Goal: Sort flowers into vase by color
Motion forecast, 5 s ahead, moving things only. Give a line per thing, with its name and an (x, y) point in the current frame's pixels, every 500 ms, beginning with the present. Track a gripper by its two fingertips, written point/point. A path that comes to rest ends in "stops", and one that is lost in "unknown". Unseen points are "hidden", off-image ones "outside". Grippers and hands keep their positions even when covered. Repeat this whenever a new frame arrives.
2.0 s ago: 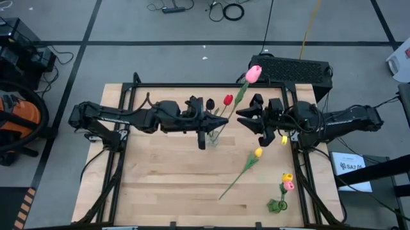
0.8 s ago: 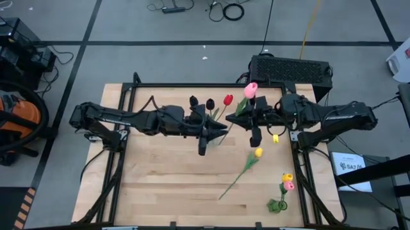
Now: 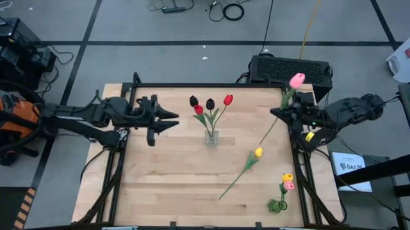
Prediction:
pink tulip: (282, 107) (299, 107) (308, 112) (306, 121) (309, 129) (322, 135) (327, 145) (318, 163) (313, 187) (316, 191) (313, 191)
robot's left gripper: (179, 116)/(179, 123) (180, 124)/(181, 128) (180, 121)/(181, 127) (178, 127)/(178, 133) stops
robot's right gripper: (269, 112)/(269, 112) (286, 117)/(286, 117) (298, 119)/(298, 119) (293, 133)/(293, 133) (301, 147)/(301, 147) (313, 145)/(313, 145) (314, 164)/(314, 164) (308, 178)/(308, 178) (307, 202)/(307, 202) (305, 201)/(305, 201) (300, 200)/(300, 200)

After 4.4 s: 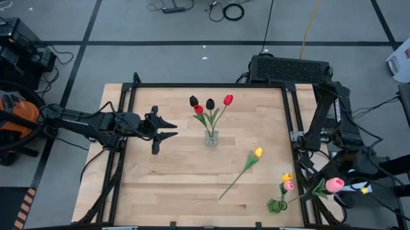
pink tulip: (317, 191) (313, 191) (310, 192) (307, 193) (306, 198) (305, 202) (301, 202) (298, 204) (298, 212) stops
green glass vase: (277, 206) (277, 206) (277, 206) (277, 206) (277, 206) (277, 206) (275, 209) (272, 213) (268, 218) stops
yellow tulip: (285, 187) (285, 187) (285, 187) (285, 187) (285, 187) (285, 187) (285, 189) (284, 194) (281, 200) stops
pink tulip: (286, 192) (286, 192) (286, 192) (286, 192) (286, 192) (286, 192) (285, 196) (283, 200) (277, 206) stops
robot's right gripper: (305, 200)/(305, 200) (301, 199)/(301, 199) (296, 201)/(296, 201) (298, 205)/(294, 200) (307, 210)/(297, 201) (304, 215)/(296, 207) (306, 205)/(299, 198) (305, 199)/(298, 192) (304, 174)/(299, 167) (291, 134)/(291, 134) (289, 123)/(289, 123)

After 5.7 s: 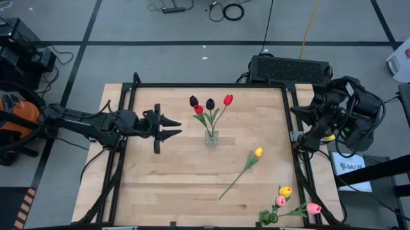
yellow tulip: (244, 170) (244, 170) (244, 170) (244, 170) (244, 170) (244, 170) (245, 170) (250, 155) (252, 137) (249, 146) (247, 192)
robot's left gripper: (182, 125)/(182, 131) (209, 135)/(211, 142) (237, 147)/(241, 151) (243, 162)/(247, 166) (241, 161)/(247, 169) (239, 168)/(244, 178) (240, 171)/(241, 173) (248, 160)/(248, 160) (245, 142)/(245, 142) (242, 156)/(242, 156) (239, 196)/(239, 196)
robot's right gripper: (290, 110)/(290, 110) (286, 112)/(286, 112) (285, 128)/(285, 128) (285, 130)/(285, 130) (284, 131)/(284, 131) (284, 133)/(284, 133) (283, 134)/(283, 134) (284, 136)/(284, 136) (286, 140)/(286, 140) (289, 144)/(289, 144) (292, 147)/(292, 147)

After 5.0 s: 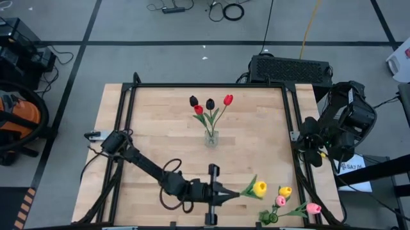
yellow tulip: (247, 192) (246, 158) (246, 149) (248, 153) (250, 154) (252, 151) (271, 145) (303, 137) (318, 128) (318, 131) (318, 134)
robot's left gripper: (239, 196)/(239, 196) (241, 157)/(241, 157) (243, 157)/(243, 157) (244, 163)/(244, 163) (245, 164)/(245, 164) (245, 162)/(245, 165) (246, 160)/(246, 171) (246, 165)/(247, 176) (248, 182)/(249, 191) (249, 212)/(249, 213) (259, 224)/(259, 224)
robot's right gripper: (292, 147)/(292, 147) (280, 141)/(280, 141) (260, 156)/(260, 150) (246, 161)/(246, 151) (245, 161)/(244, 153) (244, 157)/(244, 156) (267, 144)/(267, 144) (300, 141)/(300, 141) (311, 134)/(311, 134) (311, 138)/(311, 138) (311, 140)/(311, 140)

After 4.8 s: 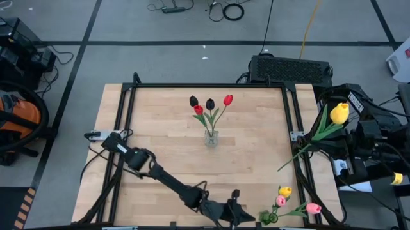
yellow tulip: (318, 134) (318, 134) (318, 134) (330, 144) (341, 187) (339, 212) (319, 186) (312, 182) (311, 183) (311, 180) (310, 177)
robot's left gripper: (255, 220)/(255, 220) outside (259, 227)/(259, 227) (263, 212)/(263, 212) (259, 210)/(259, 210) (254, 201)/(254, 201) (249, 197)/(249, 197) (248, 196)/(248, 196) (226, 179)/(226, 179) (195, 162)/(195, 162) (175, 135)/(175, 135)
robot's right gripper: (310, 140)/(310, 140) (311, 140)/(311, 140) (311, 140)/(311, 140) (315, 147)/(315, 147) (338, 200)/(338, 199) (328, 221)/(328, 221) (315, 184)/(315, 184) (308, 184)/(308, 184) (308, 184)/(308, 184) (308, 182)/(308, 182) (304, 180)/(304, 180)

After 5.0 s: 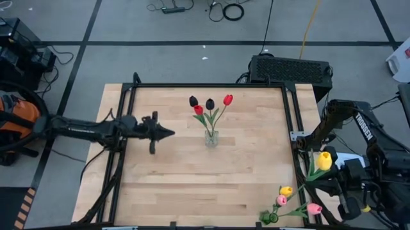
yellow tulip: (310, 177) (308, 173) (306, 170) (309, 170) (324, 161) (336, 196) (329, 212) (305, 211) (295, 211) (279, 223) (271, 223)
robot's left gripper: (175, 135)/(175, 135) (168, 133)/(168, 133) (163, 134)/(163, 134) stops
robot's right gripper: (304, 180)/(304, 180) (298, 174)/(298, 174) (298, 174)/(298, 174) (299, 176)/(299, 176) (315, 168)/(315, 168) (334, 187)/(334, 187) (318, 221)/(318, 221) (305, 205)/(305, 205) (296, 211)/(296, 211) (280, 224)/(280, 224) (269, 225)/(269, 225)

